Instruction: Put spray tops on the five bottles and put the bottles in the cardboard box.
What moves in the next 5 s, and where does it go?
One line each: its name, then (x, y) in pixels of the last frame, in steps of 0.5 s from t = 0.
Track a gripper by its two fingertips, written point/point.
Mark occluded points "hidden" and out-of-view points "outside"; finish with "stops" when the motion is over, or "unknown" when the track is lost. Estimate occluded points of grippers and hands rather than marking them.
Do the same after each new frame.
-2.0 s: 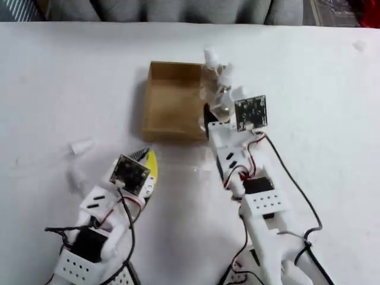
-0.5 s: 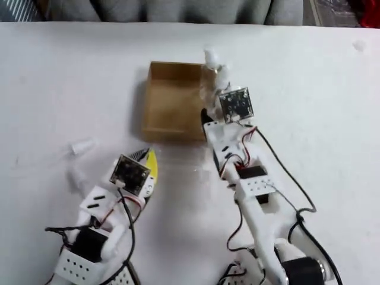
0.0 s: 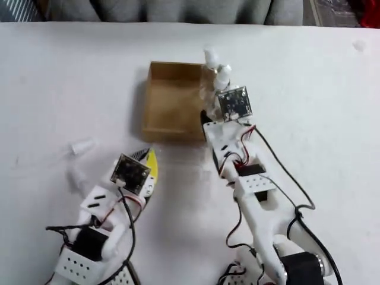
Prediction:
clear bottle with white spray top: (217, 111) (213, 111) (211, 112) (210, 112) stops
left gripper: (148, 148)/(152, 148) (148, 142)/(152, 143) (148, 143)/(152, 144) (147, 143)/(151, 144) (147, 143)/(151, 144) (147, 143)/(151, 144) (147, 143)/(151, 144) (147, 143)/(151, 144) (137, 137)/(141, 139) (120, 127)/(125, 128) (107, 119)/(112, 120)
right gripper: (203, 110)/(227, 106) (200, 113)/(223, 107) (198, 115)/(221, 109) (197, 117)/(220, 110) (197, 119)/(223, 111) (199, 125)/(234, 112) (199, 123)/(234, 110) (199, 135)/(233, 122) (193, 152)/(226, 136) (186, 164)/(216, 144) (182, 172)/(210, 150)

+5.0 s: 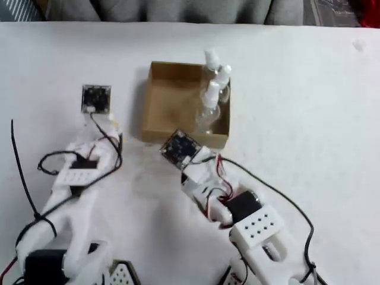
left gripper: (107, 119)/(112, 120) (107, 119)/(112, 120) (108, 120)/(112, 121) (111, 120)/(116, 122) (99, 120)/(107, 121) (59, 135)/(69, 136) (57, 145)/(71, 148) (60, 144)/(75, 152) (64, 140)/(80, 153) (71, 138)/(87, 152) (77, 141)/(88, 153)
right gripper: (182, 172)/(210, 150) (189, 192)/(202, 167) (236, 186)/(256, 169) (247, 183)/(265, 170) (247, 183)/(265, 171) (247, 182)/(265, 170) (247, 181)/(265, 170) (247, 181)/(265, 171) (247, 182)/(264, 171) stops

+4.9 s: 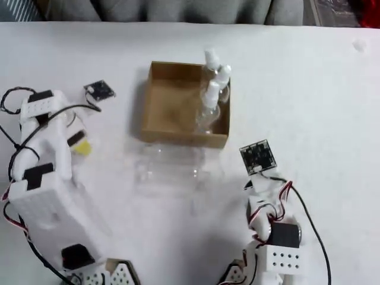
white spray top with tube: (71, 151) hidden hidden hidden hidden hidden (245, 176) stops
left gripper: (75, 141)/(87, 154) (83, 140)/(93, 150) (92, 140)/(98, 145) (153, 152)/(161, 158) (182, 161)/(196, 171) (211, 170)/(230, 184) (175, 162)/(207, 173) (66, 142)/(110, 142) (19, 152)/(56, 144) (22, 168)/(57, 157) (50, 172)/(84, 162)
right gripper: (246, 185)/(262, 172) (246, 184)/(263, 172) (247, 184)/(264, 172) (268, 186)/(286, 176) (287, 188)/(305, 180) (306, 191)/(325, 184) (312, 191)/(332, 184) (297, 188)/(317, 180) (281, 188)/(300, 179) (272, 191)/(290, 180) (271, 192)/(289, 180)

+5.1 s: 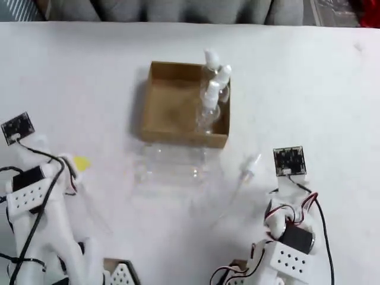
white spray top with tube: (83, 188) (83, 188) (74, 189) hidden hidden hidden (227, 183) (227, 181) stops
left gripper: (55, 173)/(90, 163) (63, 183)/(95, 175) (66, 180)/(82, 174) (97, 167)/(110, 165) (149, 169)/(160, 171) (209, 169)/(219, 173) (237, 169)/(247, 176) (229, 165)/(248, 173) (180, 159)/(209, 165) (144, 160)/(172, 168) (158, 166)/(175, 185)
right gripper: (271, 192)/(289, 180) (271, 192)/(289, 180) (271, 192)/(289, 180) (296, 194)/(316, 185) (342, 186)/(359, 180) (367, 181)/(378, 181) (369, 181)/(379, 185) (369, 182)/(378, 185) (352, 180)/(366, 186) (329, 177)/(347, 185) (313, 177)/(331, 185)

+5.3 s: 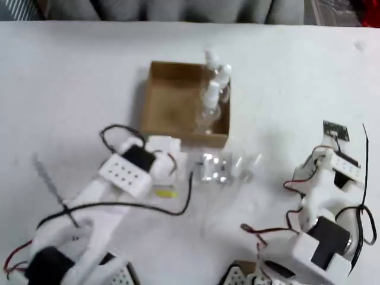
clear plastic bottle: (172, 176) (172, 179) (171, 181) (170, 181) (169, 184) (167, 187) (167, 187) (166, 186) (163, 179) (155, 173) (146, 162)
left gripper: (166, 169)/(176, 195) (173, 170)/(180, 198) (178, 170)/(184, 199) (175, 170)/(185, 197) (171, 171)/(184, 197) (168, 173)/(183, 198) (168, 172)/(183, 197) (168, 172)/(183, 195) (166, 169)/(178, 188) (159, 164)/(173, 183) (150, 150)/(165, 166)
right gripper: (303, 177)/(321, 184) (302, 176)/(321, 183) (302, 176)/(320, 183) (302, 176)/(320, 183) (302, 176)/(320, 183) (302, 176)/(320, 183) (302, 176)/(320, 183) (302, 176)/(320, 183) (302, 176)/(320, 183) (297, 171)/(315, 178) (272, 150)/(292, 153)

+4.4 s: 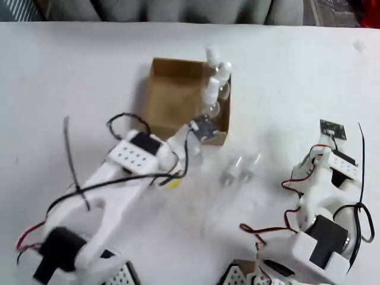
white spray top with tube: (245, 176) (245, 176) (245, 176) (245, 176) (254, 168) (257, 152) (219, 118) (181, 84) (147, 58) (129, 64) (111, 70)
clear plastic bottle: (157, 175) (148, 165) (143, 159) (142, 158) (142, 159) (140, 159) (135, 152) (130, 146) (125, 141) (123, 143) (121, 145)
left gripper: (161, 166)/(175, 186) (152, 153)/(167, 169) (147, 145)/(164, 160) (147, 144)/(163, 159) (146, 144)/(164, 157) (142, 141)/(163, 153) (132, 135)/(157, 146) (122, 129)/(151, 139) (114, 124)/(146, 134) (114, 126)/(143, 138) (115, 127)/(140, 141)
right gripper: (302, 176)/(320, 183) (277, 154)/(297, 158) (255, 153)/(276, 155) (246, 163)/(263, 165) (252, 154)/(266, 156) (253, 132)/(267, 133) (210, 102)/(227, 97) (168, 72)/(187, 61) (131, 49)/(151, 34) (114, 55)/(135, 42) (97, 61)/(119, 50)

